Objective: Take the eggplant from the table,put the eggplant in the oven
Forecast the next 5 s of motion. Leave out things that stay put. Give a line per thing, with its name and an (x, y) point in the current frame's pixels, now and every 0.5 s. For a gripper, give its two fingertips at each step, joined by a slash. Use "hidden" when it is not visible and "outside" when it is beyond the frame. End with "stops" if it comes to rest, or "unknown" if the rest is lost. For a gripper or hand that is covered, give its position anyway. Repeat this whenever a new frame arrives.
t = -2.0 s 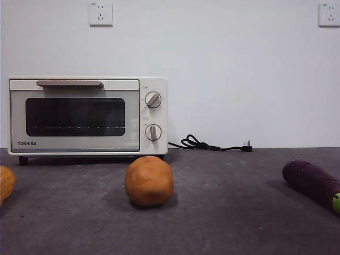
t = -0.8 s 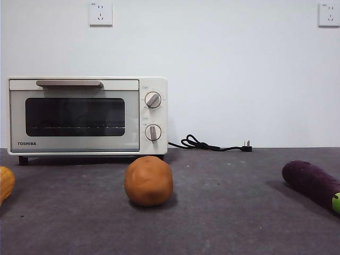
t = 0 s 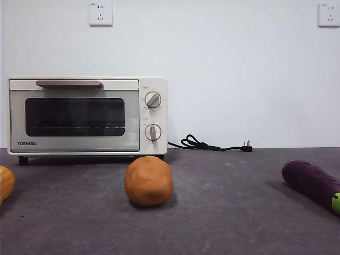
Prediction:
left gripper: outside outside outside outside outside (41, 16)/(44, 14) (47, 51)/(49, 47) (52, 69)/(54, 66) (52, 76)/(54, 73) (54, 80)/(56, 78) (58, 82)/(60, 79)

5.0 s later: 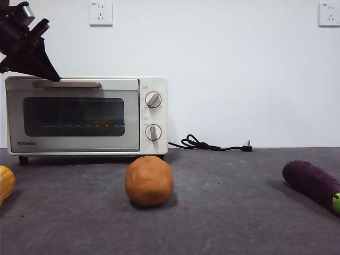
purple eggplant: (316, 186) (316, 186) (316, 186) (316, 186) (316, 186) (316, 186) (316, 186) (316, 186) (316, 186) (313, 182) (280, 111)
oven door with glass window: (73, 115) (68, 119) (60, 153) (60, 156) stops
left gripper: (58, 82)/(61, 79) (64, 96)/(67, 93) (54, 109)/(57, 107) (55, 82)/(58, 79) outside outside outside outside outside outside outside
right gripper: outside outside outside outside outside outside outside (292, 157)/(339, 162) (307, 189)/(339, 191) (321, 202)/(339, 199) (285, 127)/(312, 135)

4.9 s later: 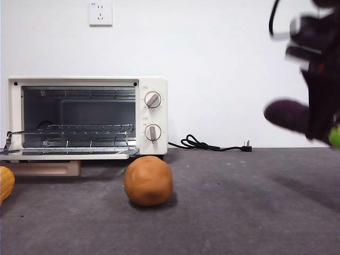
purple eggplant: (303, 121) (187, 70) (101, 71) (74, 92) (87, 101) (96, 106) (86, 117) (83, 122) stops
right gripper: (310, 140)/(339, 146) (185, 76)/(203, 94) (90, 73)/(103, 91) (62, 89)/(69, 107) (75, 96)/(80, 114) (77, 93)/(87, 113) (63, 84)/(76, 108) (51, 50)/(70, 77) outside outside outside

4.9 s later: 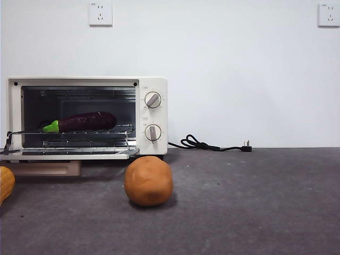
purple eggplant: (82, 122) (82, 122) (82, 122) (82, 122) (82, 122) (82, 122) (82, 122) (86, 117) (90, 114) (93, 117) (95, 119)
oven door with glass window: (60, 156) (60, 156) (60, 156) (60, 156) (60, 156) (60, 156) (60, 156) (62, 140) (67, 123) (73, 116) (75, 115)
left gripper: outside outside outside outside outside outside outside outside (10, 112)/(11, 108) (25, 93)/(27, 90) (32, 88)/(34, 85)

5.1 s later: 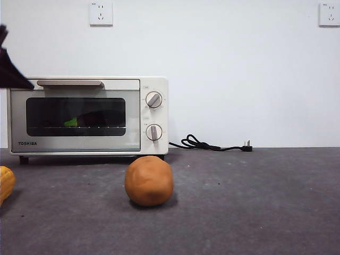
left gripper: (32, 89)/(34, 87) (26, 38)/(28, 35) outside outside outside outside outside outside outside outside outside

